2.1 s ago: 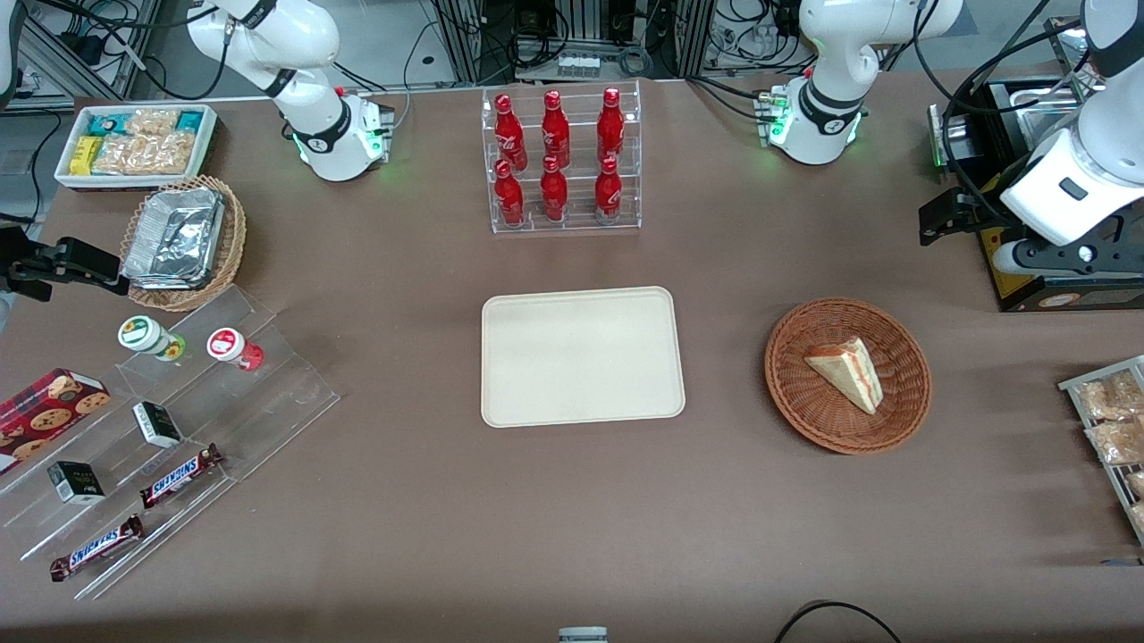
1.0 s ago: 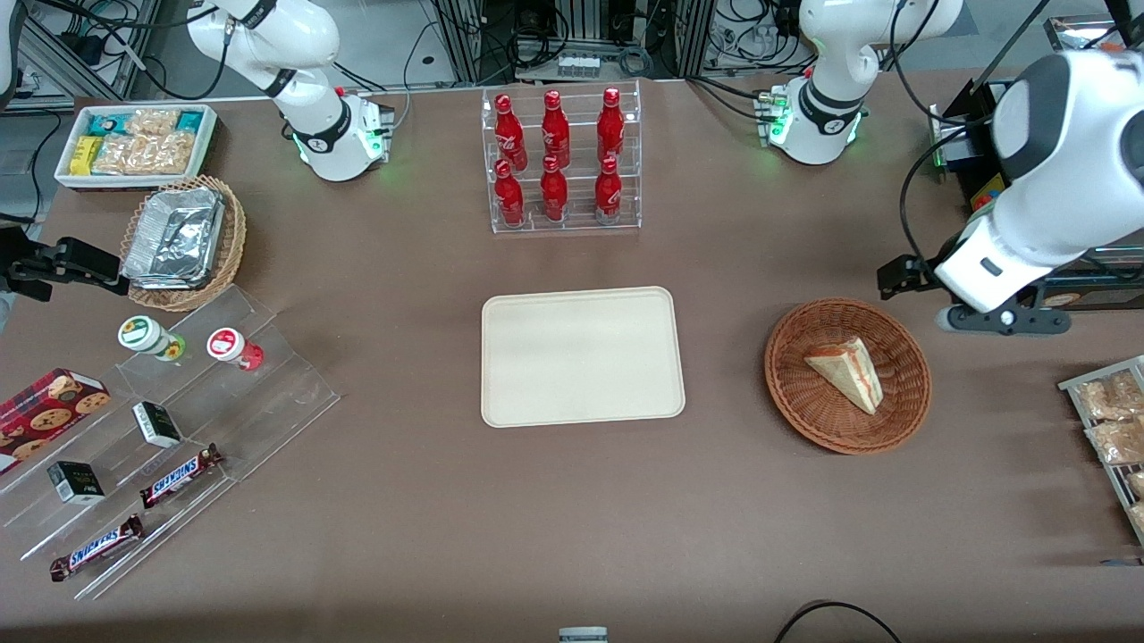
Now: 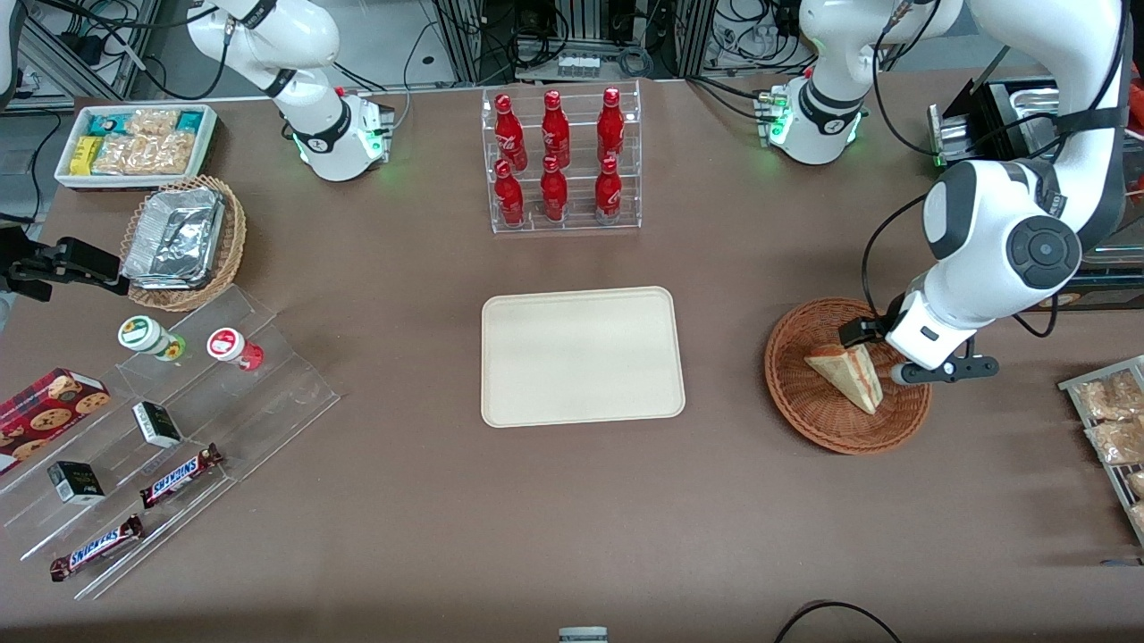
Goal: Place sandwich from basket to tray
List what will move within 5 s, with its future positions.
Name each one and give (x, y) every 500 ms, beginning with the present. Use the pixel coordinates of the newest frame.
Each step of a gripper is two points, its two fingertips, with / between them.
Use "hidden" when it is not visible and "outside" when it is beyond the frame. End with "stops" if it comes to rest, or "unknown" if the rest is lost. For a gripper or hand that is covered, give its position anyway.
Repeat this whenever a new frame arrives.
triangular sandwich: (849, 372) (849, 372) (849, 372) (849, 372) (849, 372) (851, 368) (839, 363) (779, 360) (709, 363) (639, 366) (611, 375)
gripper: (849, 343)/(904, 338) (854, 359)/(892, 325) (852, 366)/(885, 330) (841, 370)/(872, 336) (832, 378)/(862, 345) (840, 368)/(852, 355) (846, 349)/(852, 344) (774, 341)/(782, 338) (703, 334)/(712, 333) (636, 341)/(645, 340) (606, 354)/(614, 353)

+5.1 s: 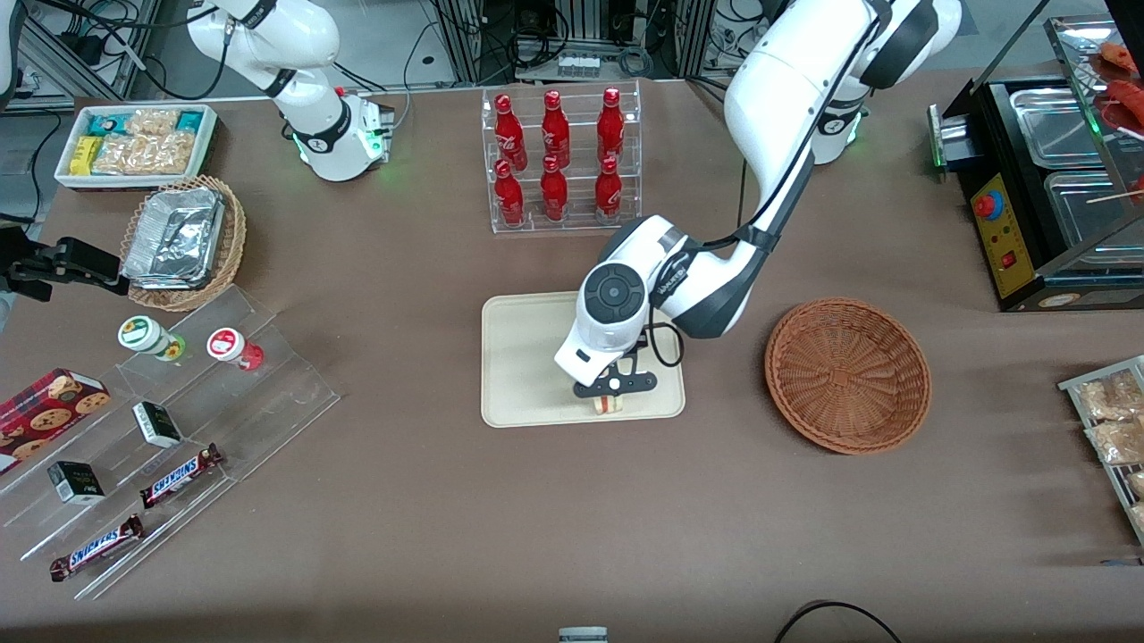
triangular sandwich: (606, 377) (589, 370) (580, 361) stops
gripper: (603, 356)/(611, 355) (586, 350)/(594, 349) (578, 342)/(585, 341) (576, 334)/(583, 334) (579, 339)/(586, 339) (578, 341)/(586, 341) (574, 342)/(587, 341) (556, 342)/(602, 337) (557, 317)/(610, 311) (564, 311)/(619, 305) (620, 331)/(679, 324)

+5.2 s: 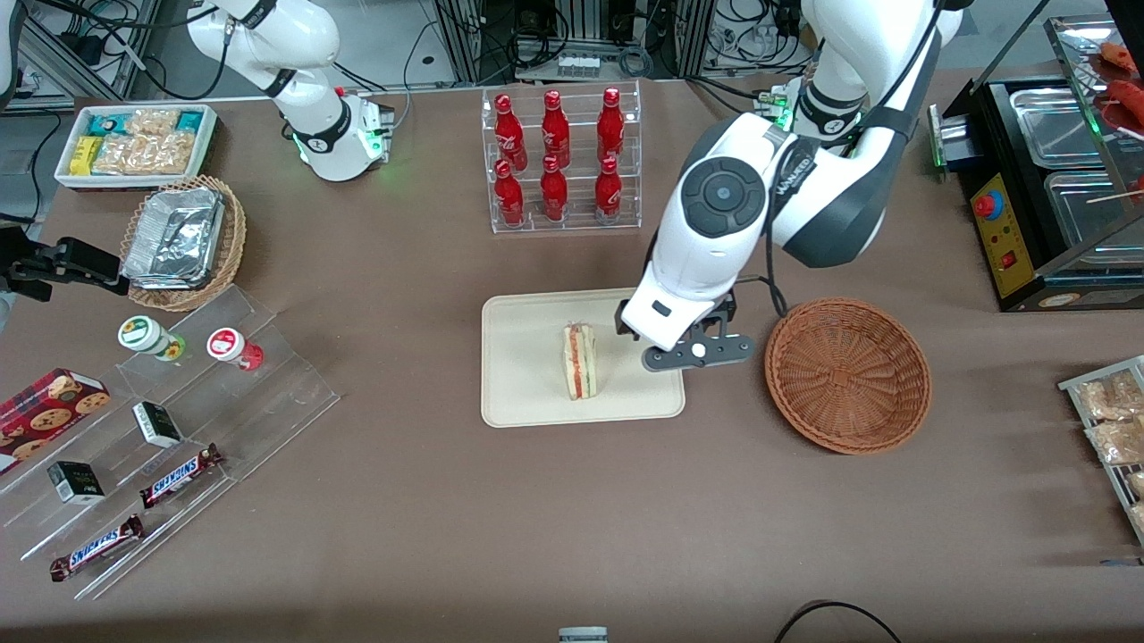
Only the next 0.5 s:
gripper: (637, 336)/(697, 328) (689, 336)/(751, 328)

